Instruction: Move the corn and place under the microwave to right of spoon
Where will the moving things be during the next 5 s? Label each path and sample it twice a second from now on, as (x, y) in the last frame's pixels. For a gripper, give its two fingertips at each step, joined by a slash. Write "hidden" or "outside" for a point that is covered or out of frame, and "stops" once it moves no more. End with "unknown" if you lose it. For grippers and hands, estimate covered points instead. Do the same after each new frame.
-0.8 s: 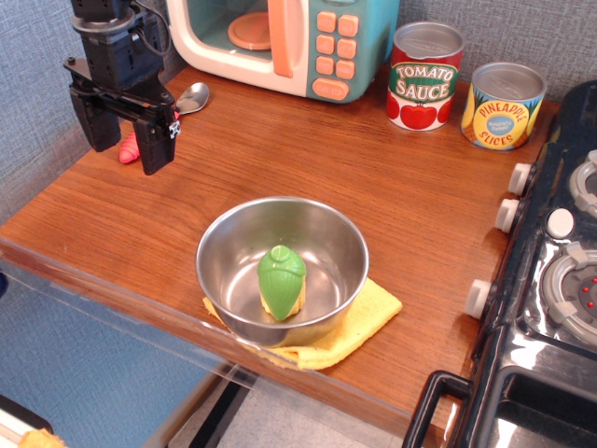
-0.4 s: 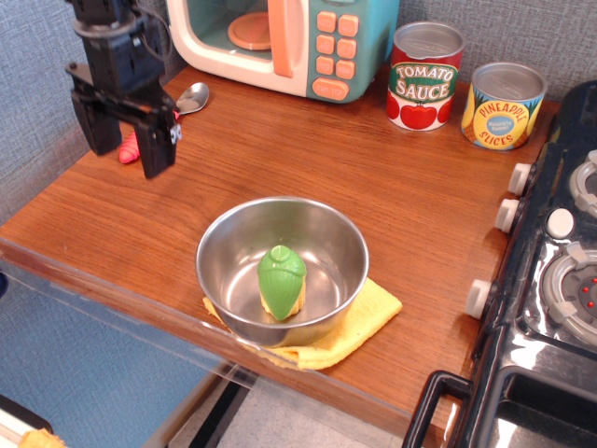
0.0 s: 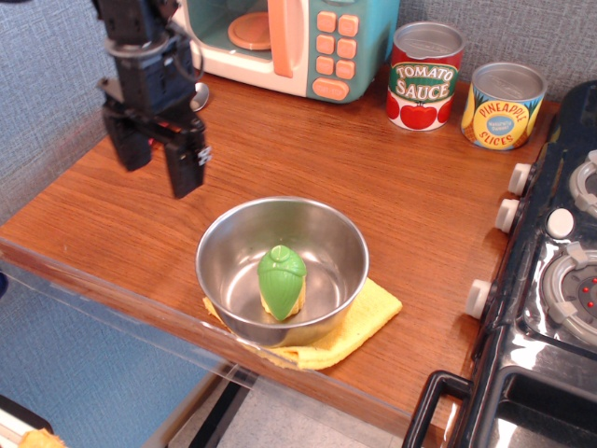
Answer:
green and yellow toy corn: (282, 283) (281, 283) (279, 283) (277, 284) (272, 236) (251, 160) (218, 112) (207, 121) (210, 130) (211, 131) (214, 133)
black robot gripper: (136, 166)/(187, 192) (210, 170)/(259, 211) (239, 219)/(280, 252) (268, 269)/(302, 292) (269, 231)/(305, 251) (243, 154)/(282, 172) (205, 105)/(246, 120) (194, 114)/(232, 128) (197, 123)/(232, 136) (197, 109)/(236, 125) (197, 87)/(241, 105)

